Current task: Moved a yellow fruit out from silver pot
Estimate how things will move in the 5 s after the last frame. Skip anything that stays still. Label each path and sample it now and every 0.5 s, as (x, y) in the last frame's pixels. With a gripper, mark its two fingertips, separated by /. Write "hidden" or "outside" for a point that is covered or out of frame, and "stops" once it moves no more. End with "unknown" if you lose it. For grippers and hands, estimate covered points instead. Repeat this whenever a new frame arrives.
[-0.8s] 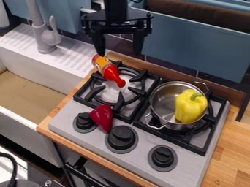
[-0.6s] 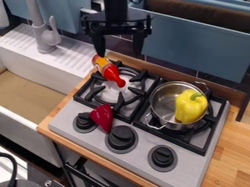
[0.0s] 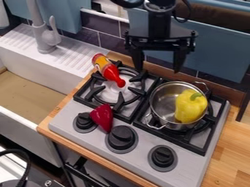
yellow bell pepper: (190, 106) (190, 106) (190, 106) (190, 106) (189, 106) (189, 105) (186, 87) (161, 68) (116, 62) (94, 71) (71, 81)
silver pot: (178, 105) (178, 105) (178, 105) (178, 105) (178, 105) (179, 106) (183, 107) stops
black robot gripper: (139, 71)/(177, 72) (165, 84)/(203, 86) (171, 92)/(208, 95) (175, 97)/(208, 100) (179, 98)/(202, 100) (181, 96)/(192, 97) (172, 78)/(183, 79) (144, 58)/(155, 59) (96, 51)/(107, 52) (75, 61)/(85, 62) (54, 70)/(63, 72)

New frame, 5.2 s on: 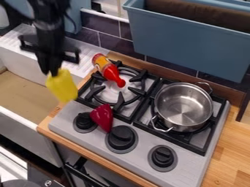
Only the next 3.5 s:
yellow bell pepper: (62, 85) (69, 95) (73, 99) stops
black robot gripper: (46, 74)/(54, 76) (55, 85)/(64, 88) (60, 89)/(71, 93) (60, 88)/(77, 95) (70, 80)/(94, 86) (81, 70)/(112, 74) (92, 65)/(128, 68) (101, 68)/(137, 72)

